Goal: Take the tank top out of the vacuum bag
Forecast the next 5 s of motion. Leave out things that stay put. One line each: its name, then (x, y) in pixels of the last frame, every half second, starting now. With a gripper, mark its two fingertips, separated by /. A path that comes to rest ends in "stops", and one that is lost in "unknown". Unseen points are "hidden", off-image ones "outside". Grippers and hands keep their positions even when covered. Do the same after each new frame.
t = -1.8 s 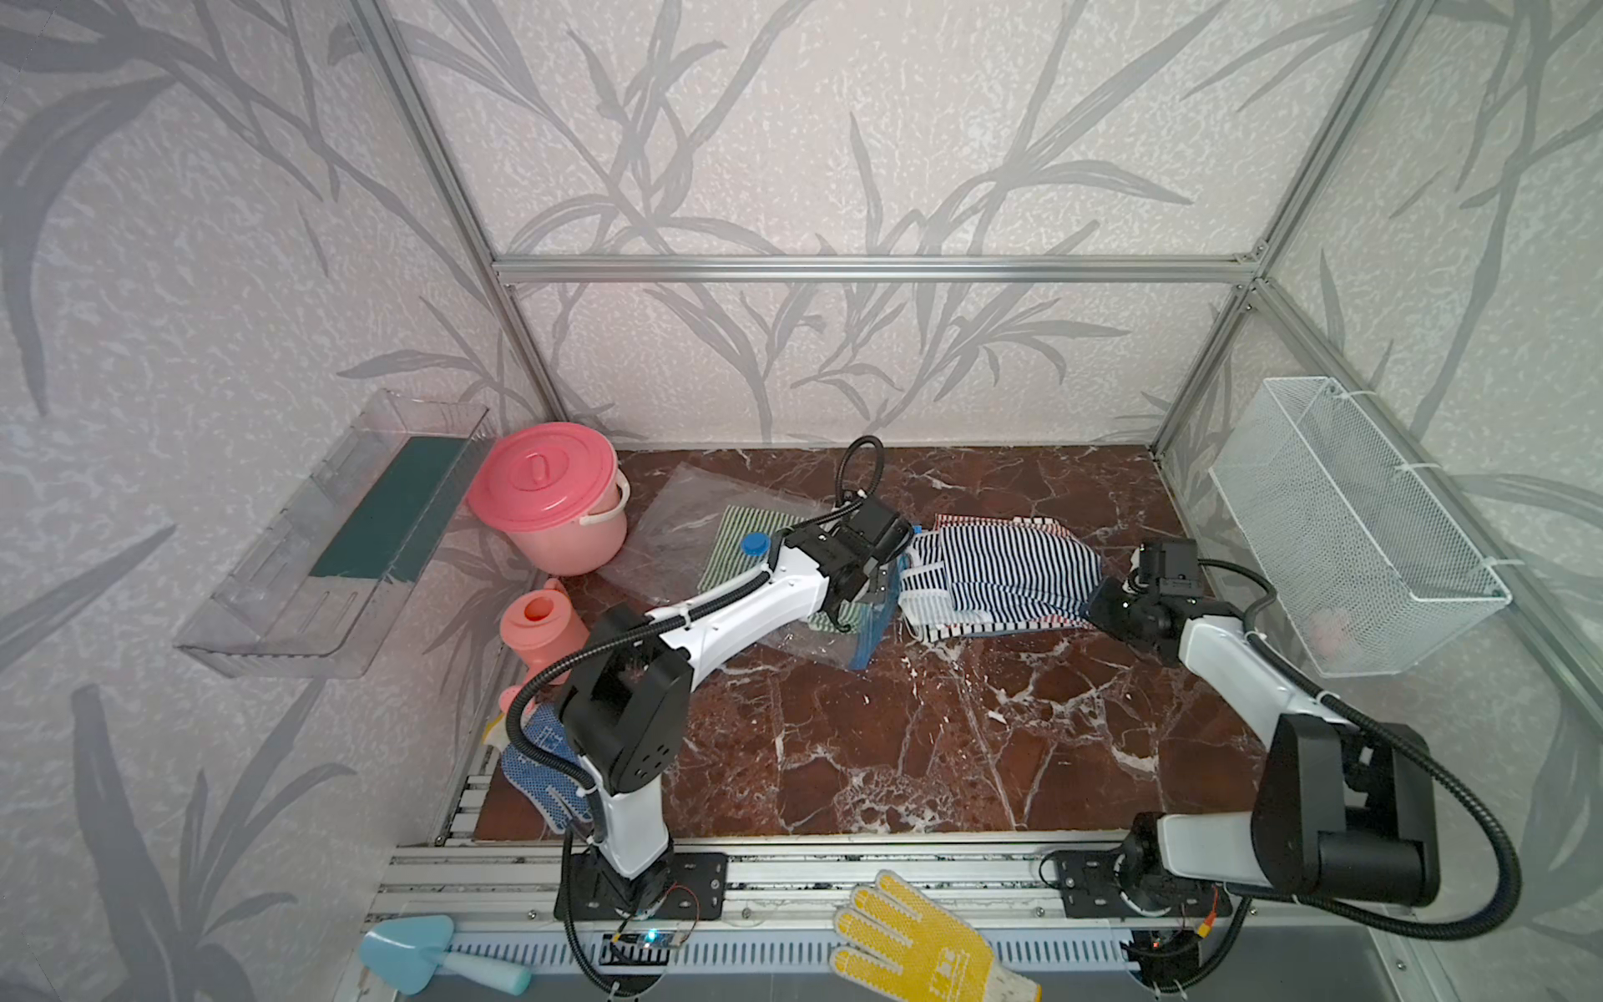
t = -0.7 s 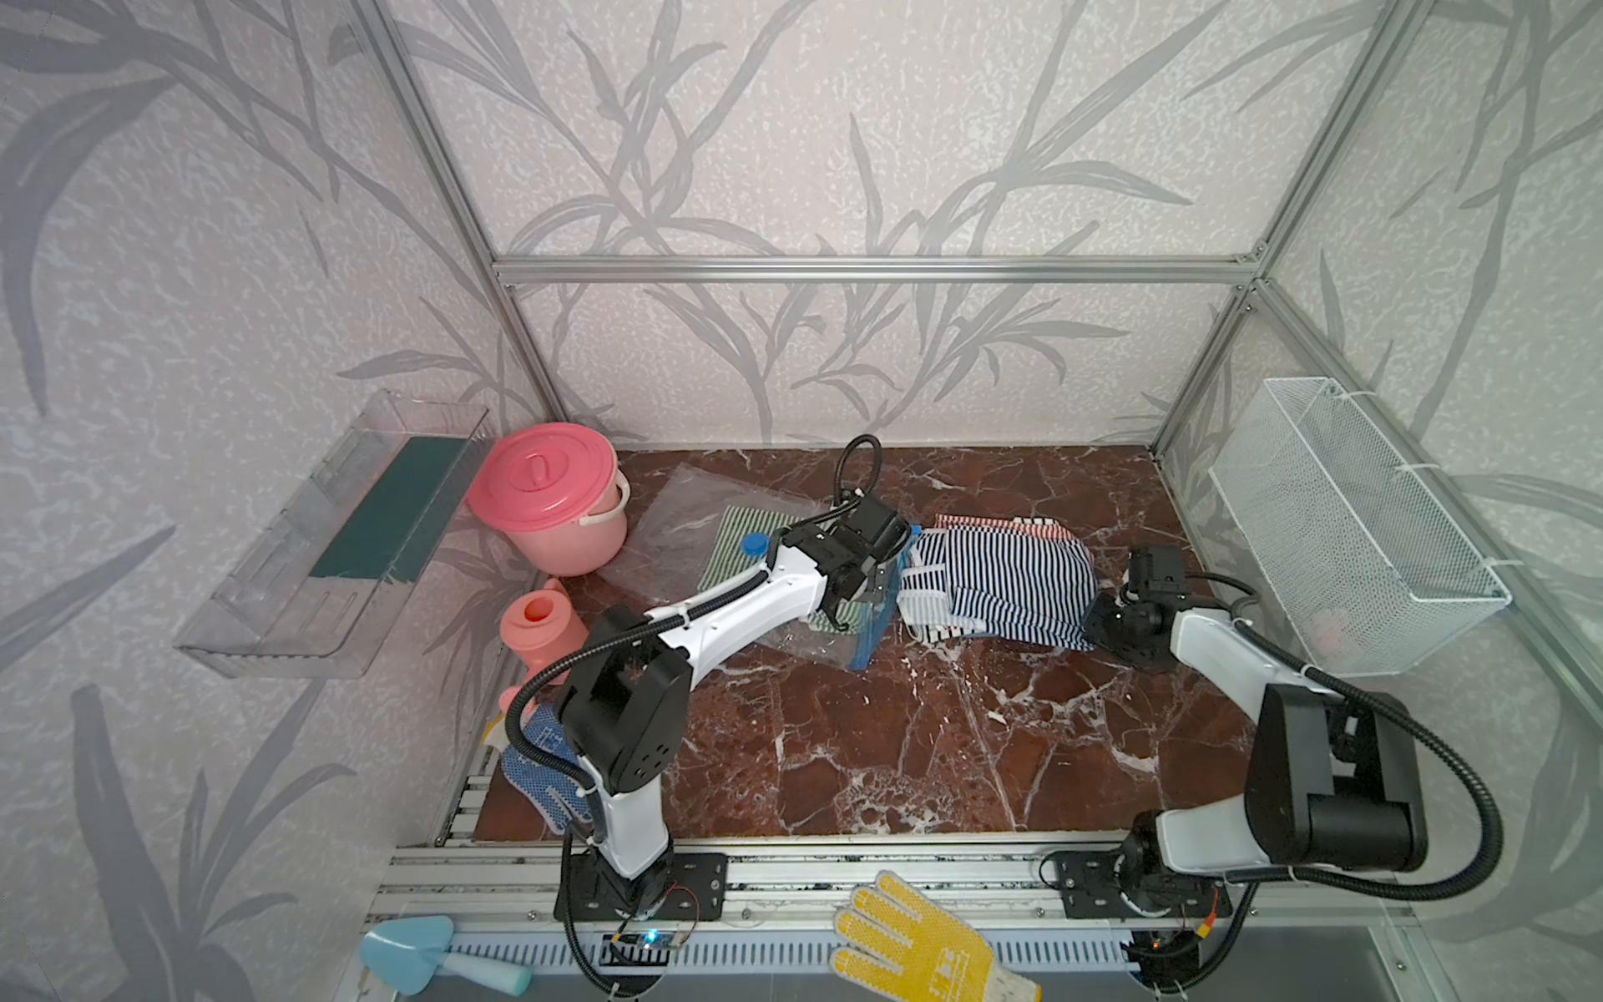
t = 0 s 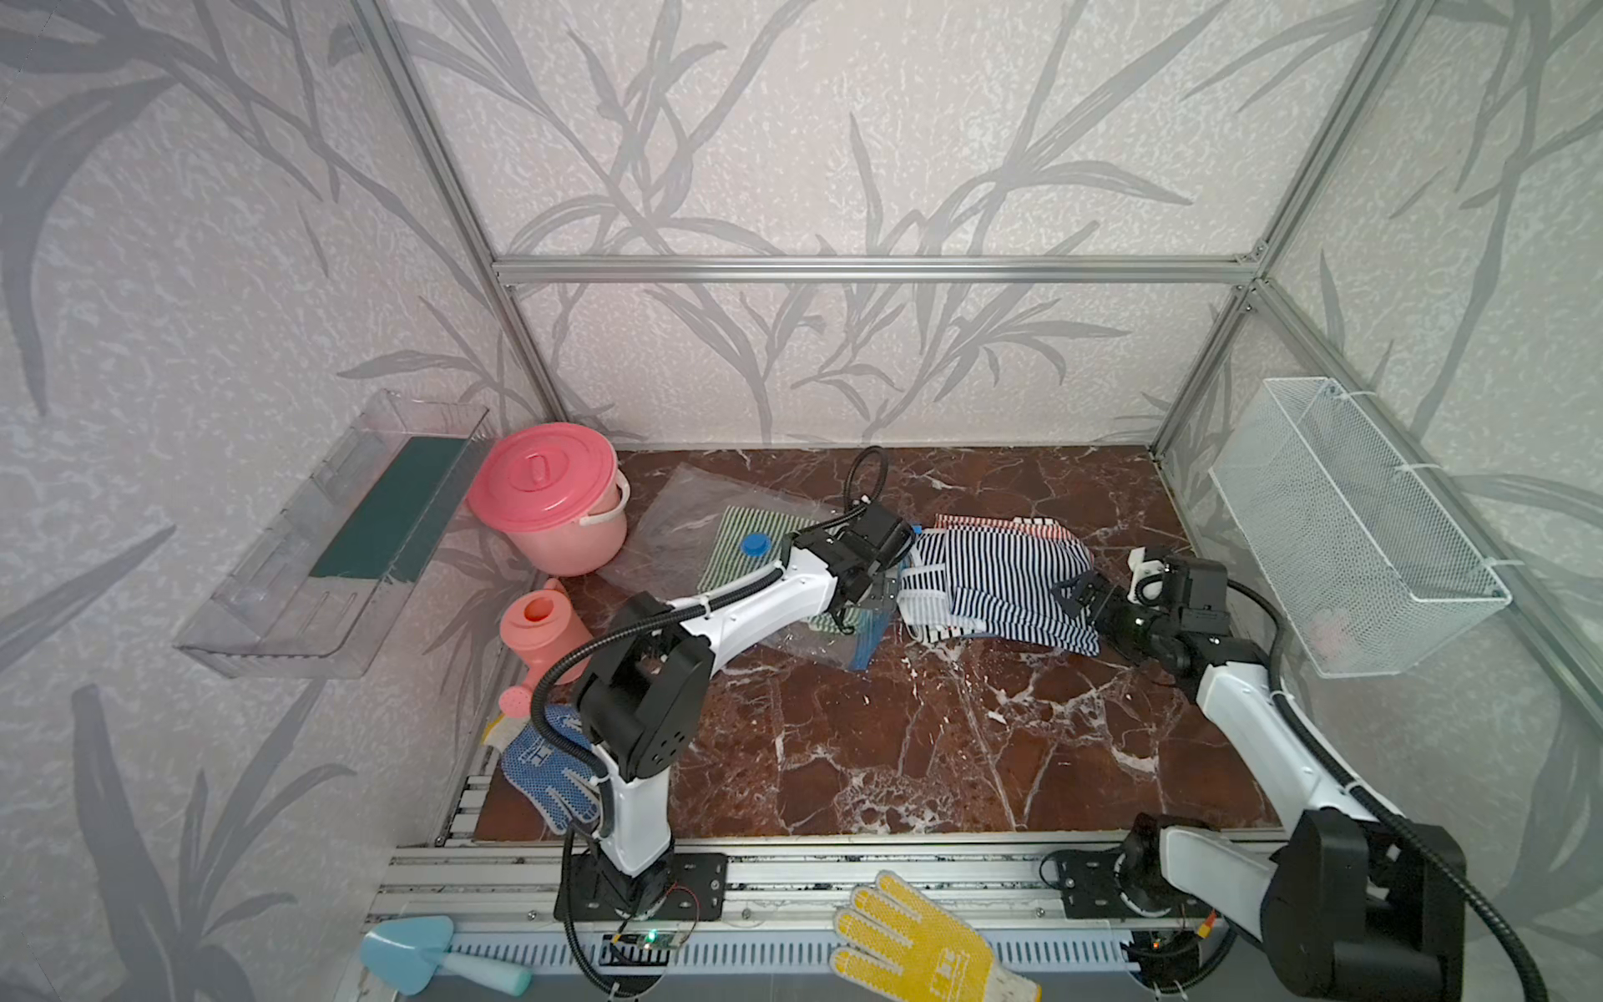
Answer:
robot's left gripper: (817, 580)/(877, 587) (827, 588)/(880, 595) (831, 597)/(875, 603) (853, 601)/(854, 602) (839, 586)/(841, 586) stops
robot's right gripper: (1053, 589)/(1094, 623) (1067, 588)/(1111, 621) (1070, 591)/(1109, 628) (1063, 591)/(1101, 627) (1015, 598)/(1057, 625) (937, 597)/(979, 617) (890, 599)/(923, 615) (874, 599)/(892, 610) (860, 597)/(873, 605) stops

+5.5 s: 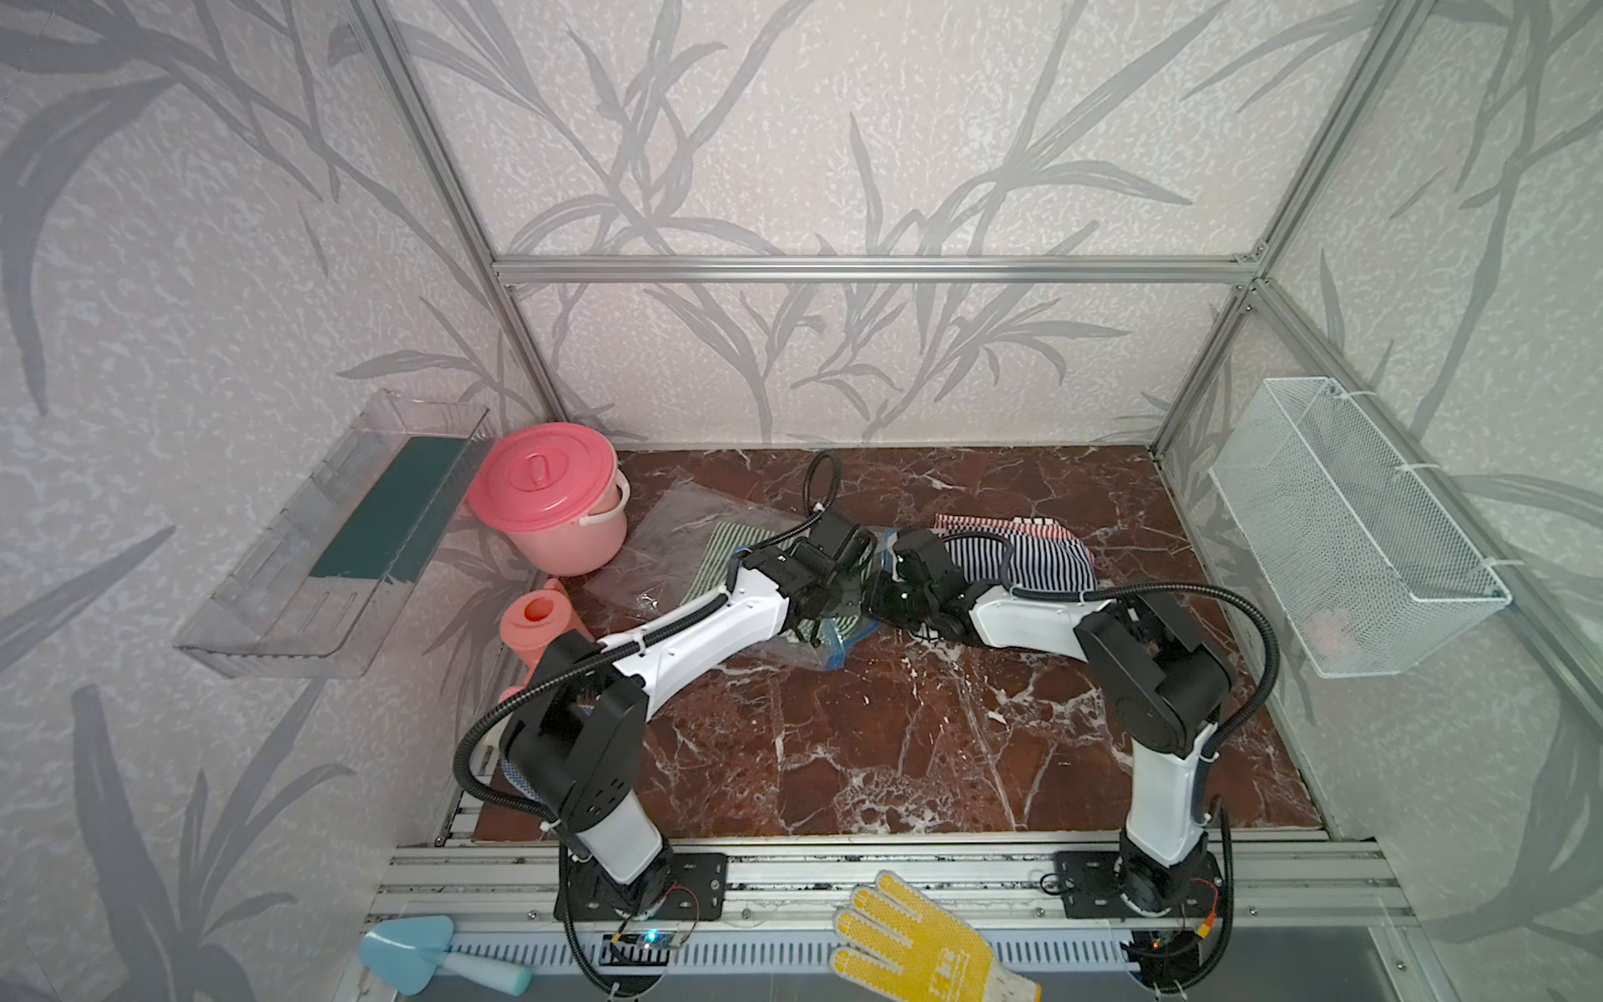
green and white striped tank top: (774, 579) (770, 580) (768, 581) (766, 581) (768, 581) (778, 582) (787, 583) (797, 586) (801, 586) stops

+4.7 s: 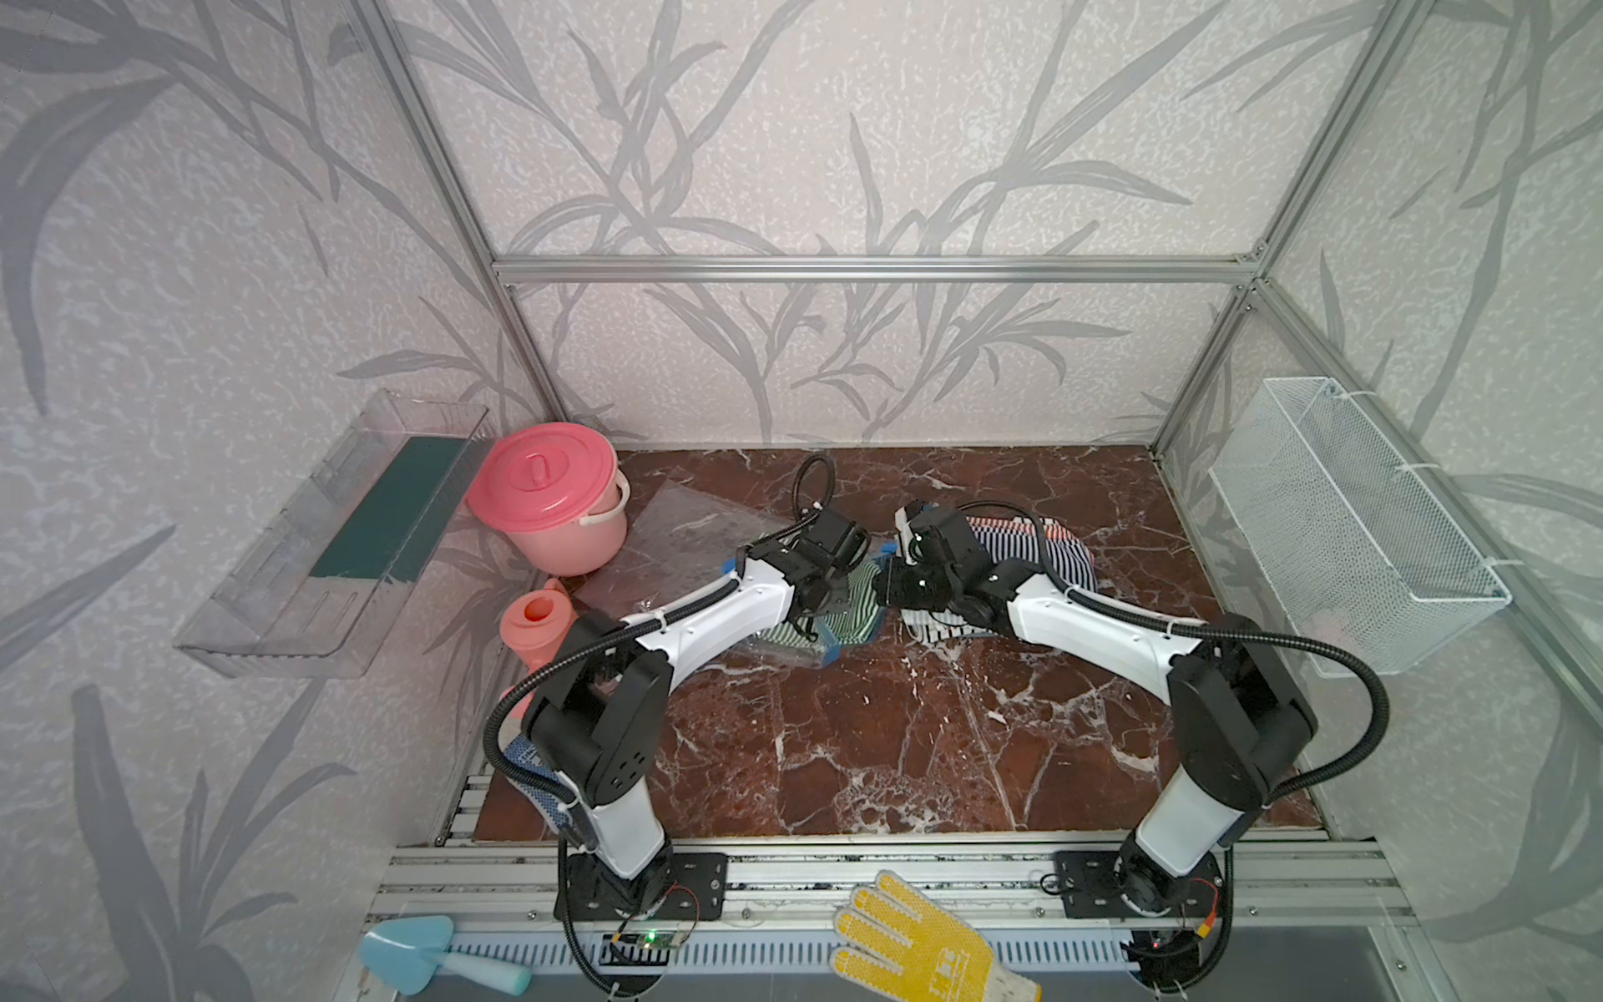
green and white striped tank top: (806, 589) (814, 590) (824, 593) (840, 592) (854, 587) (867, 580) (882, 571) (891, 565) (899, 560) (909, 556) (923, 549)
robot's left gripper: (815, 594)/(816, 594) (814, 593)/(815, 593) (813, 591)/(814, 591) (812, 591)/(813, 591) (811, 593)/(813, 593) (806, 594)/(807, 593) (796, 583)/(797, 583) (793, 581)/(794, 581) (786, 580)/(787, 579) stops
robot's right gripper: (873, 582)/(875, 583) (883, 579)/(884, 580) (896, 570)/(898, 571) (906, 552)/(908, 552) (916, 540)/(918, 540) (918, 534)/(920, 534) (934, 528)/(936, 528) (949, 529)/(951, 529) (963, 524)/(964, 525) (974, 520)/(976, 521) (988, 515)/(990, 516)

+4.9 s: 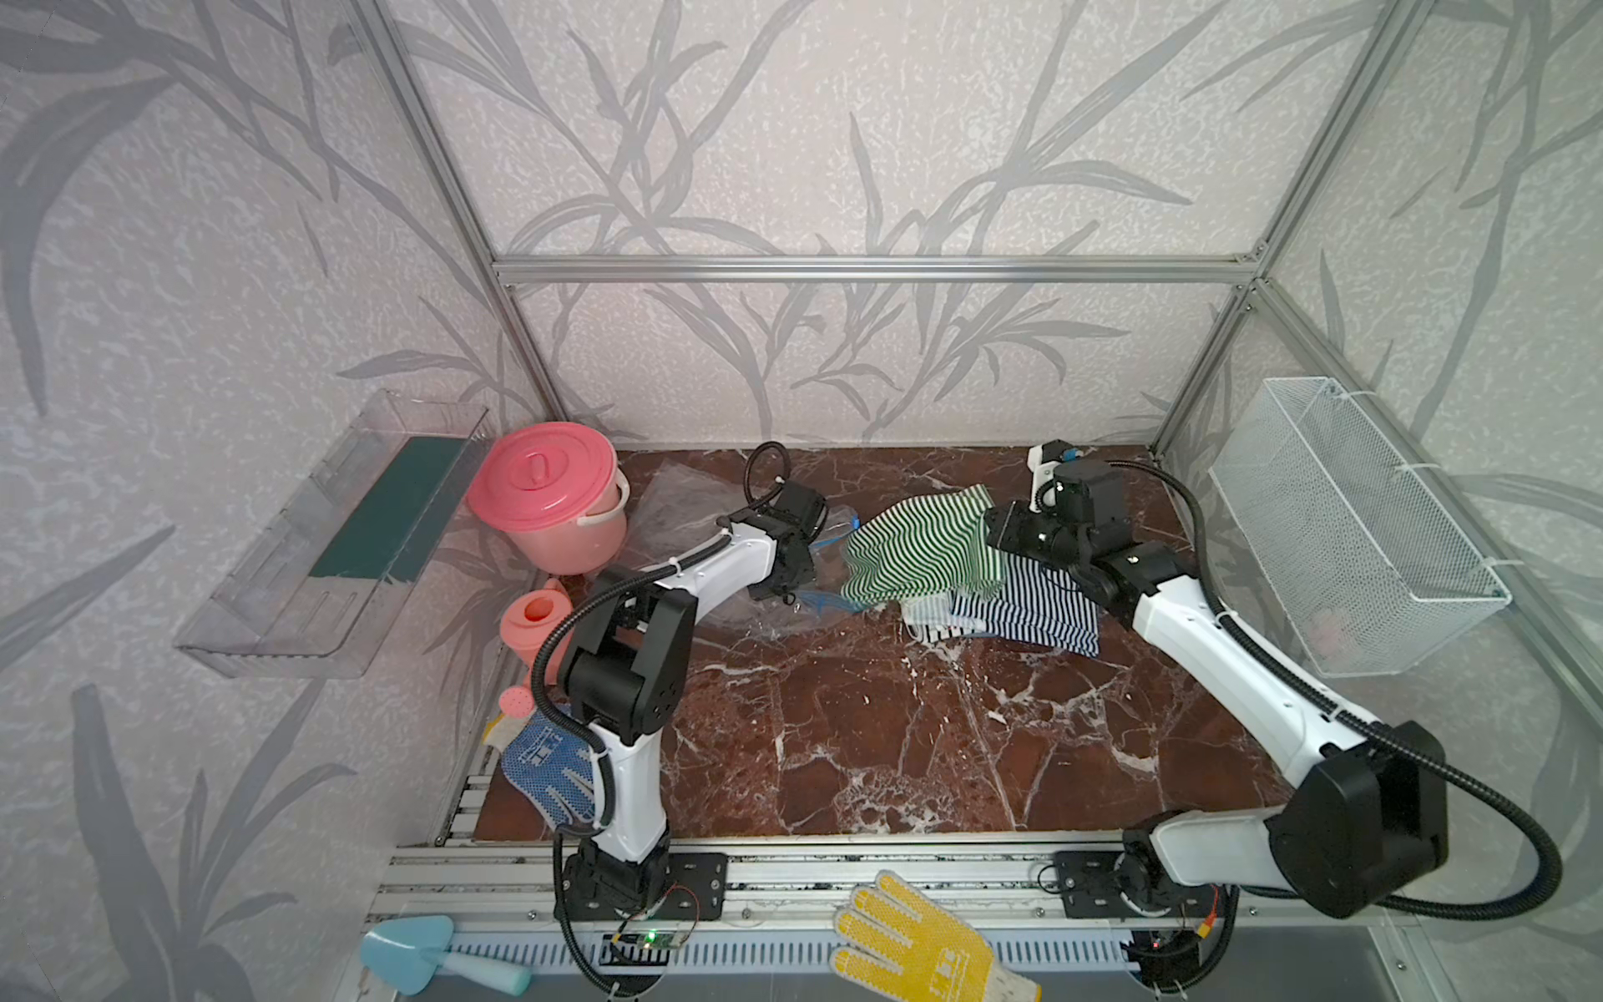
green and white striped tank top: (922, 549) (926, 551) (929, 556) (932, 560) (937, 555) (960, 545) (978, 544) (988, 555) stops
clear vacuum bag with blue zipper: (724, 554) (729, 554) (742, 557) (754, 561) stops
robot's left gripper: (779, 579)/(780, 579) (761, 578)/(799, 566) (763, 572)/(807, 558) (767, 563)/(824, 546) (771, 560)/(829, 545) (771, 563)/(828, 549) (771, 564)/(828, 550) (774, 563)/(832, 550) (788, 563)/(847, 552) (825, 564)/(885, 559) (845, 576)/(903, 572)
robot's right gripper: (987, 514)/(988, 514) (991, 515)/(993, 516) (992, 515)/(994, 515) (989, 510)/(990, 511) (986, 499)/(988, 500) (1013, 485)/(1015, 485) (1053, 492)/(1055, 493) (1072, 528)/(1073, 529) (1067, 542)/(1094, 562) (1054, 577)/(1077, 598) (1049, 576)/(1050, 578)

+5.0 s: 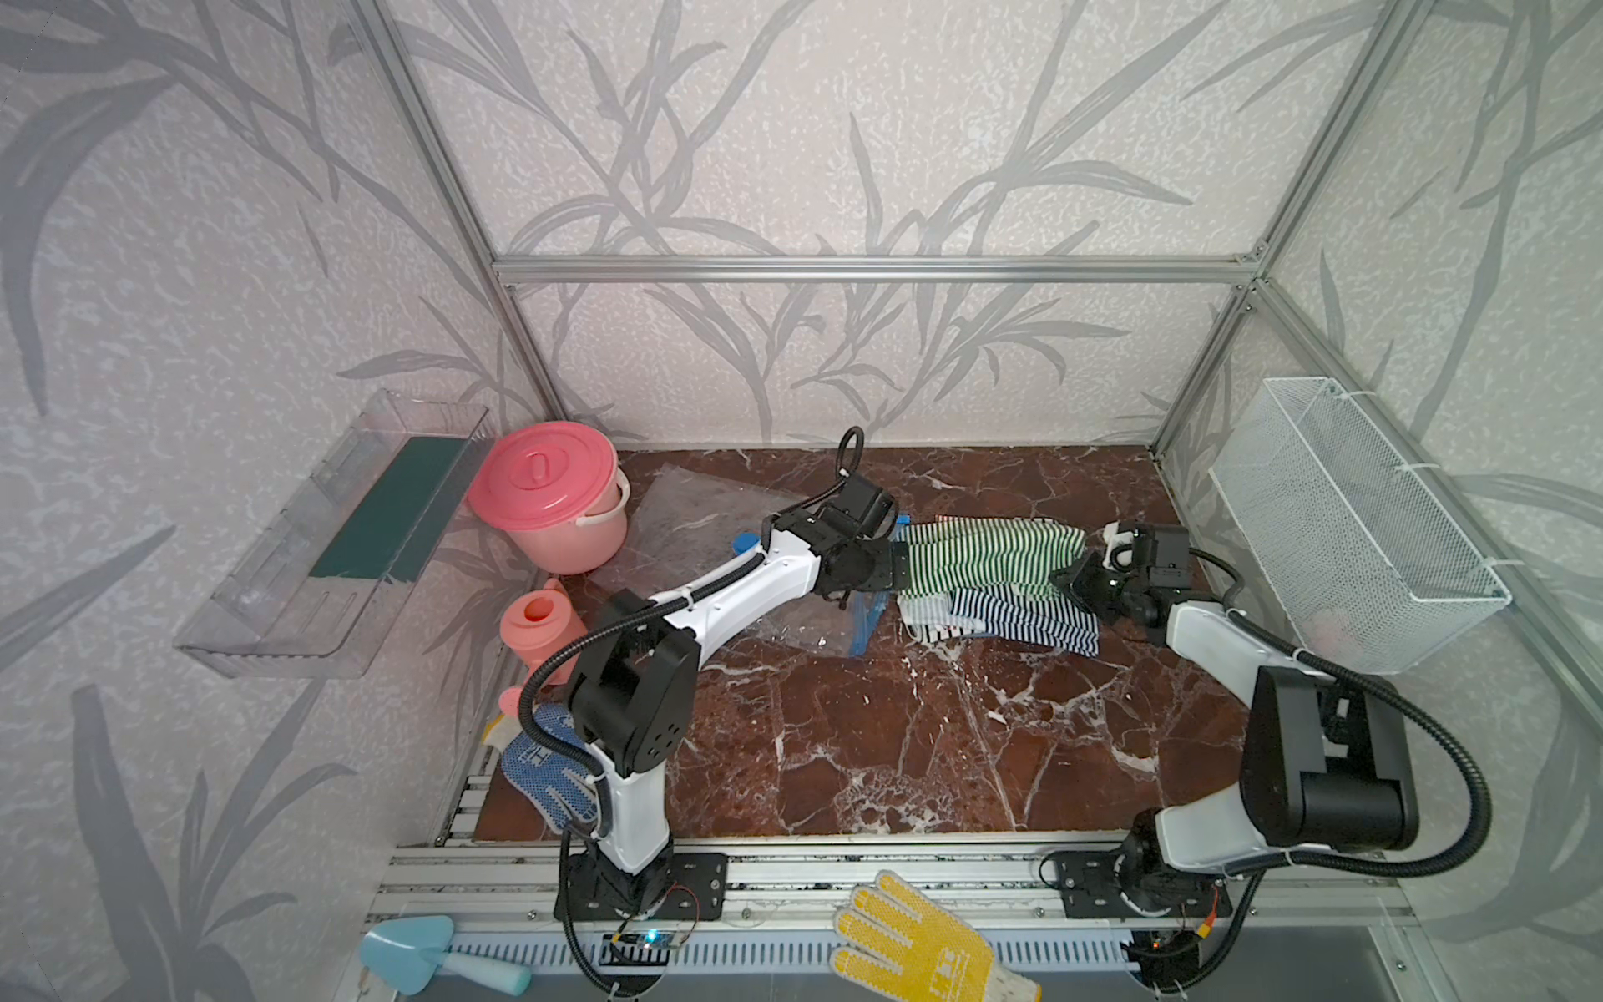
robot's left gripper: (847, 577)/(904, 573) (863, 585)/(914, 581) (881, 588)/(920, 585) (896, 586)/(924, 583) (915, 582)/(916, 582) (914, 583)/(915, 583) (920, 573)/(921, 573) (912, 583)/(913, 583) (905, 603)/(907, 603) (901, 605)/(903, 604) (829, 558)/(892, 557)
robot's right gripper: (1048, 576)/(1050, 578) (1044, 563)/(1045, 565) (1045, 556)/(1046, 558) (1049, 550)/(1050, 552) (1050, 549)/(1051, 551) (1053, 555)/(1054, 557) (1061, 581)/(1062, 583) (1067, 621)/(1069, 623) (1063, 640)/(1065, 642) (1056, 638)/(1063, 647) (1053, 579)/(1098, 611)

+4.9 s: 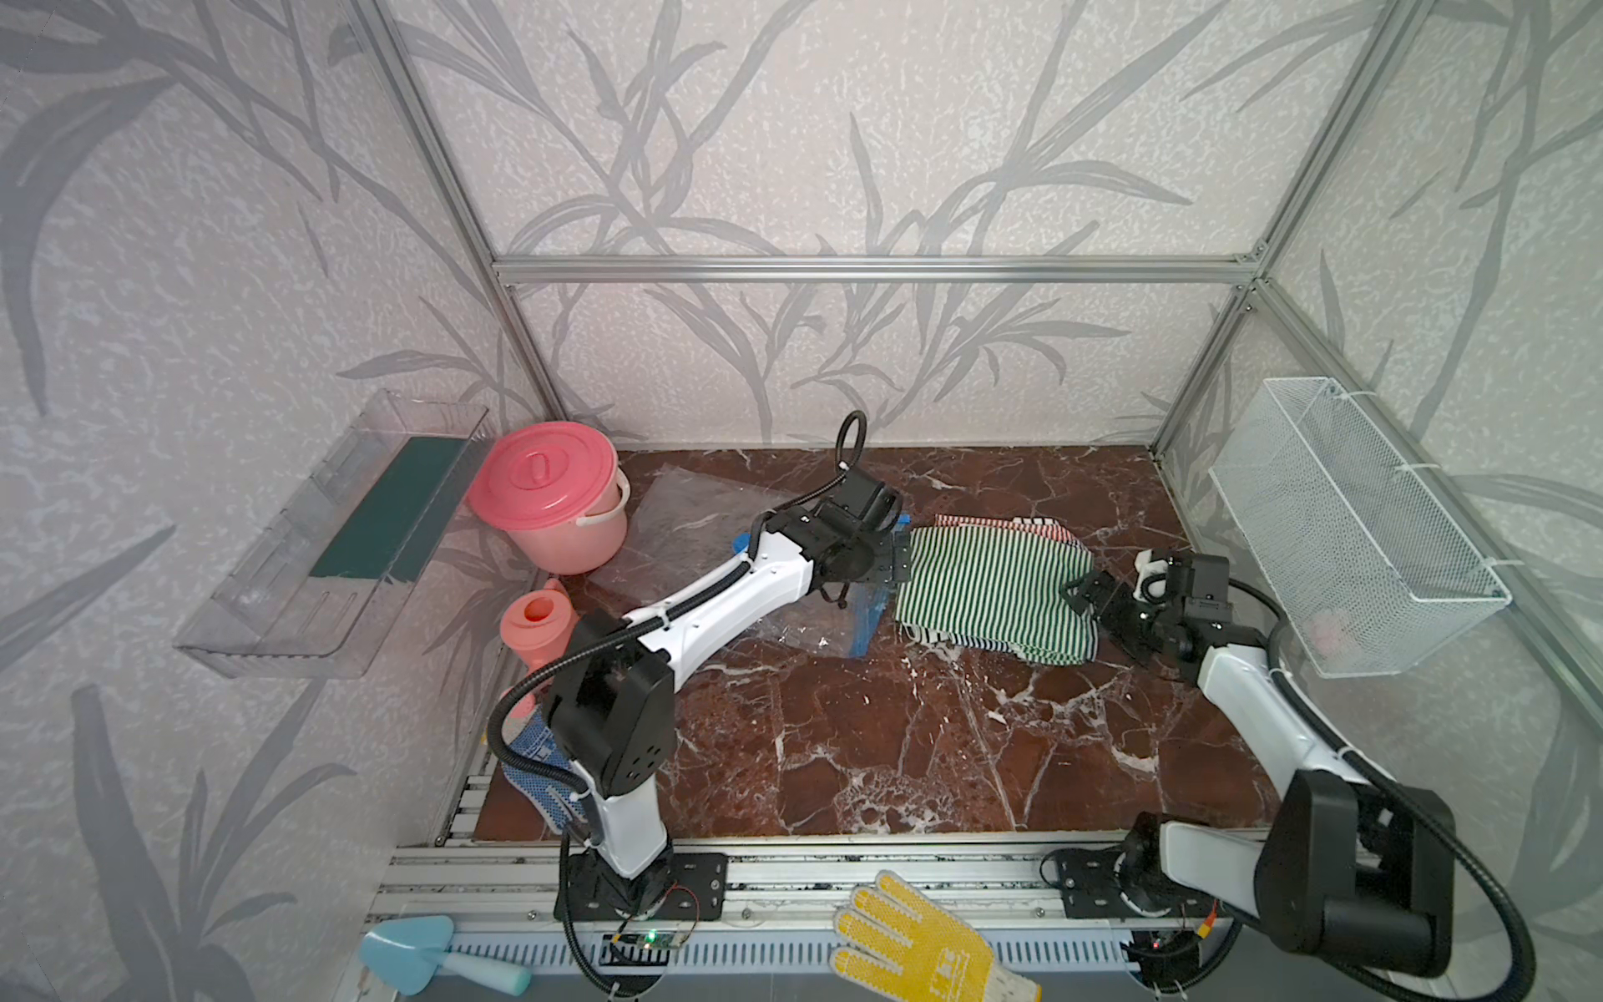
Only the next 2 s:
robot's left gripper: (842, 563)/(904, 562) (728, 553)/(791, 545) (620, 588)/(683, 571) stops
robot's right gripper: (1059, 591)/(1100, 629) (1059, 555)/(1114, 575) (1057, 580)/(1120, 587) stops

